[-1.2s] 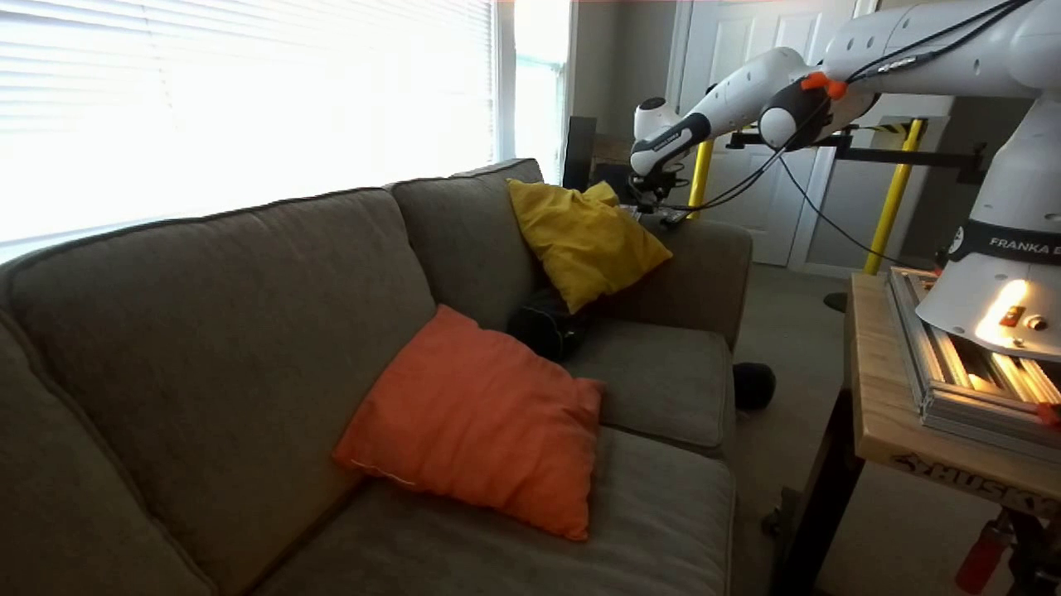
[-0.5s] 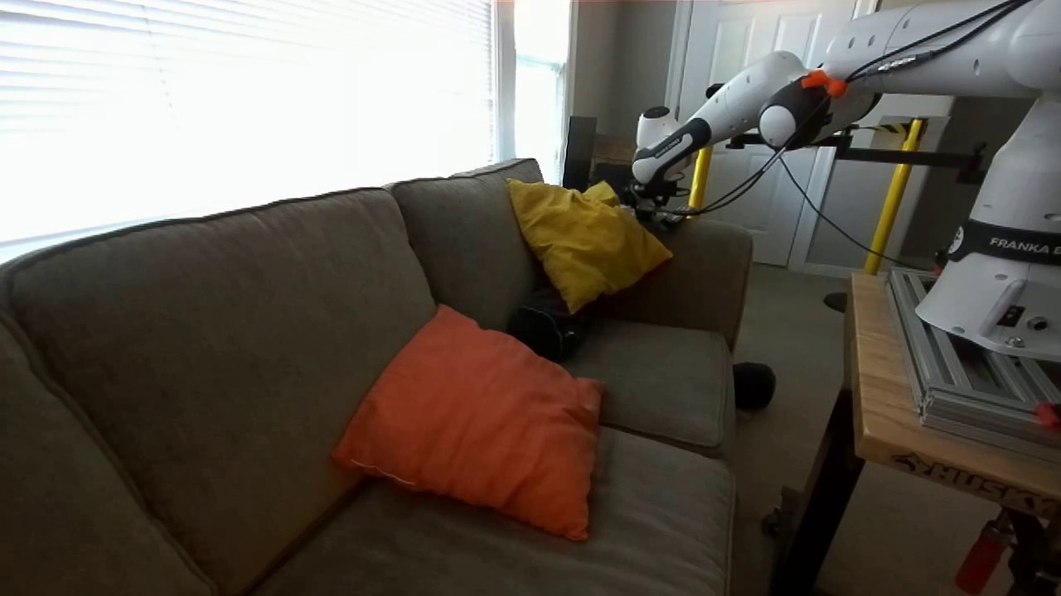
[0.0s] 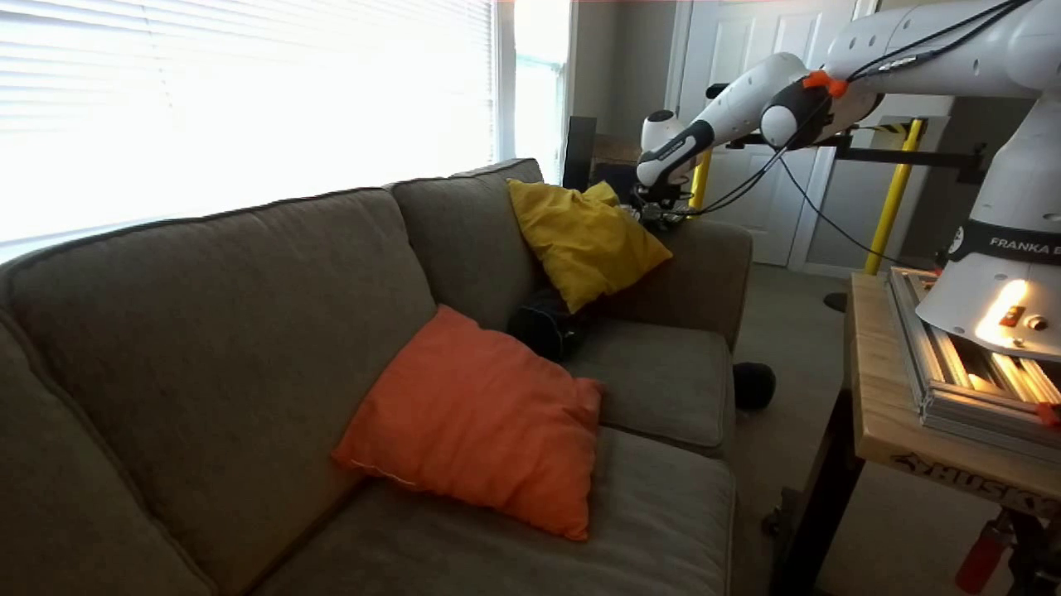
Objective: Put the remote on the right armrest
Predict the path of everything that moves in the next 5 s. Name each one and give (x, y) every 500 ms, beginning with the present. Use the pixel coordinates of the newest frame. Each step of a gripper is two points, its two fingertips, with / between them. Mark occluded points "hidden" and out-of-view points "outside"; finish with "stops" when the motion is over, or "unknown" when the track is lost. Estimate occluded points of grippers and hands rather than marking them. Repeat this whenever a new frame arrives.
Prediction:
gripper: (662, 217)/(643, 217) (668, 206)/(641, 203) (659, 189)/(632, 186) (634, 162)/(605, 161) (587, 150)/(557, 148) (565, 151)/(534, 156) (564, 150)/(534, 156) (538, 196)/(511, 203) (517, 236)/(494, 246) (515, 240)/(498, 250) (514, 257)/(499, 267)

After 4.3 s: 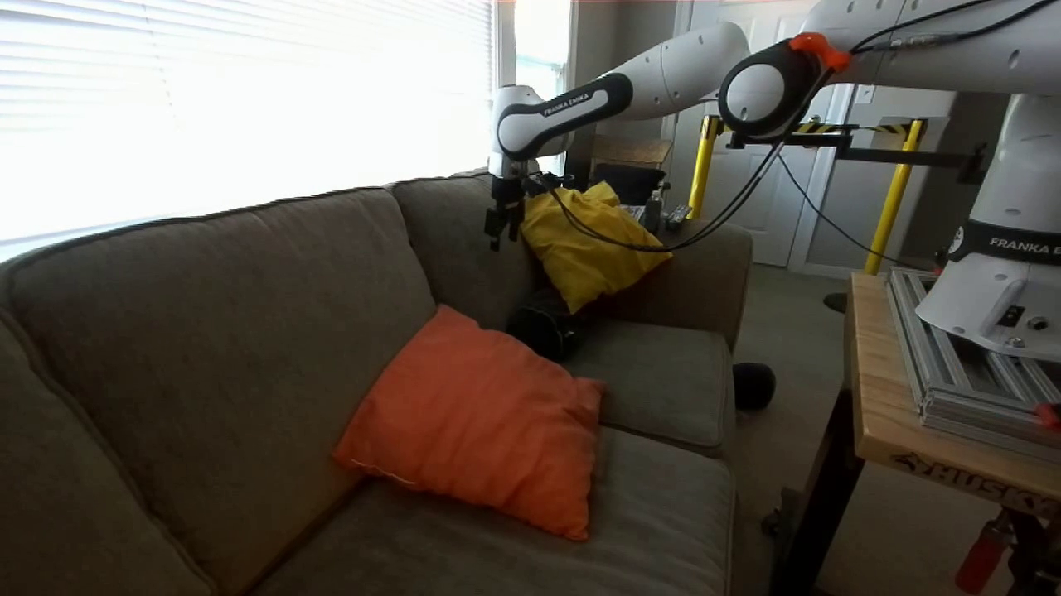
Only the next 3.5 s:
gripper: (515, 241)/(497, 250) (516, 244)/(500, 254) (500, 291)/(484, 302) (490, 318)/(474, 332) (479, 298)/(460, 313) (487, 279)/(473, 291) (520, 241)/(510, 248) (565, 231)/(553, 239)

